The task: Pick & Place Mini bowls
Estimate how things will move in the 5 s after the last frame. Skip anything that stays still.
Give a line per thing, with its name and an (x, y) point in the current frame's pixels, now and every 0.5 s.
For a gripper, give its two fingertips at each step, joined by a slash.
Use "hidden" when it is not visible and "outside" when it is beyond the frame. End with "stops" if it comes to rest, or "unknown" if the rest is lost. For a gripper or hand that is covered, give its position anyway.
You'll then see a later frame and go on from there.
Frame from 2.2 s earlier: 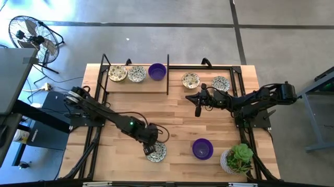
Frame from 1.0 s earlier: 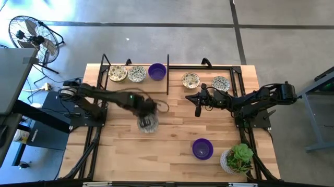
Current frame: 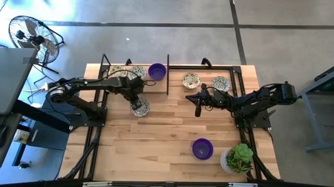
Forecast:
blue-and-white patterned bowl: (140, 107) (137, 104) (137, 104) (137, 104) (137, 104) (137, 104) (137, 104) (137, 104) (136, 104) (136, 103) (137, 93)
robot's left gripper: (136, 99)/(136, 99) (133, 91)/(135, 95) (136, 99)/(136, 99) (151, 108)/(151, 108) (158, 115)/(158, 115) (147, 114)/(148, 115) (138, 111)/(140, 117) (139, 109)/(141, 114) (138, 111)/(139, 113) (139, 112)/(139, 112) (140, 104)/(140, 105)

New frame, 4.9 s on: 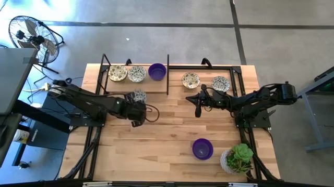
blue-and-white patterned bowl: (137, 97) (137, 78) (136, 73) stops
robot's left gripper: (140, 107)/(140, 107) (141, 84)/(141, 84) (138, 72)/(138, 72) (140, 75)/(140, 75) (139, 77)/(139, 77) (140, 77)/(140, 78) (140, 77)/(141, 78) (139, 78)/(140, 80) (139, 75)/(141, 79) (141, 78)/(141, 78) (140, 80)/(140, 80)

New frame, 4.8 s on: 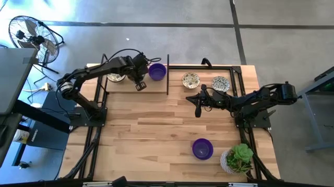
robot's left gripper: (141, 78)/(141, 79) (140, 78)/(140, 78) (137, 77)/(137, 77) (137, 78)/(137, 78) (142, 68)/(142, 68) (139, 64)/(139, 64) (139, 66)/(139, 66) (142, 66)/(142, 66) (147, 64)/(147, 64) (150, 76)/(150, 76) (150, 84)/(150, 84)
robot's right gripper: (186, 98)/(186, 98) (186, 98)/(186, 98) (186, 98)/(186, 98) (186, 98)/(186, 98) (186, 98)/(186, 98) (186, 98)/(186, 98) (186, 98)/(186, 98) (186, 98)/(186, 98) (186, 98)/(186, 98) (186, 97)/(186, 97) (194, 91)/(194, 91)

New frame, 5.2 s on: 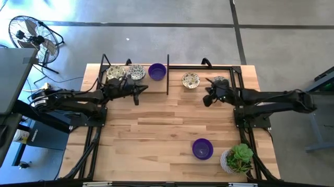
blue-and-white patterned bowl: (220, 84) (220, 84) (220, 84) (219, 84) (217, 84) (203, 88) (183, 98) (166, 106) (164, 108) (161, 110) (159, 110)
robot's left gripper: (148, 86)/(148, 86) (147, 89)/(147, 89) (148, 93)/(148, 93) stops
robot's right gripper: (205, 89)/(205, 89) (220, 92)/(224, 91) (227, 87)/(232, 88) (225, 86)/(228, 87) (223, 86)/(224, 86) (210, 85)/(210, 85) (189, 99)/(190, 99) (172, 104)/(172, 103) (169, 106)/(169, 106) (167, 106)/(168, 105) (164, 106)/(166, 105)

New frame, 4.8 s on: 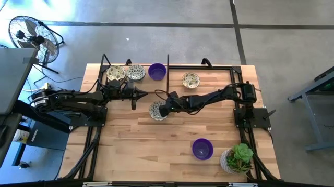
robot's left gripper: (148, 94)/(148, 94) (148, 96)/(148, 96) (149, 102)/(149, 102) (151, 104)/(151, 104) (155, 111)/(154, 115) (160, 114)/(160, 118) (160, 114)/(160, 120) (161, 114)/(161, 118) stops
robot's right gripper: (165, 106)/(166, 106) (164, 102)/(166, 101) (174, 104)/(174, 104) (188, 99)/(188, 99) stops

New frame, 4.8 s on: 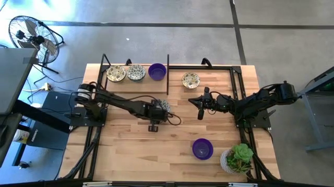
blue-and-white patterned bowl: (161, 108) (161, 108) (161, 108) (161, 108) (157, 103) (149, 91) (141, 79) (136, 72) stops
robot's left gripper: (160, 115)/(160, 118) (160, 115)/(160, 117) (160, 115)/(159, 118) (160, 115)/(160, 119) (158, 116)/(158, 116) (148, 103)/(148, 103) (138, 81)/(138, 81) (138, 75)/(138, 75) (139, 76)/(139, 76) (139, 76)/(140, 78) (136, 75)/(137, 78)

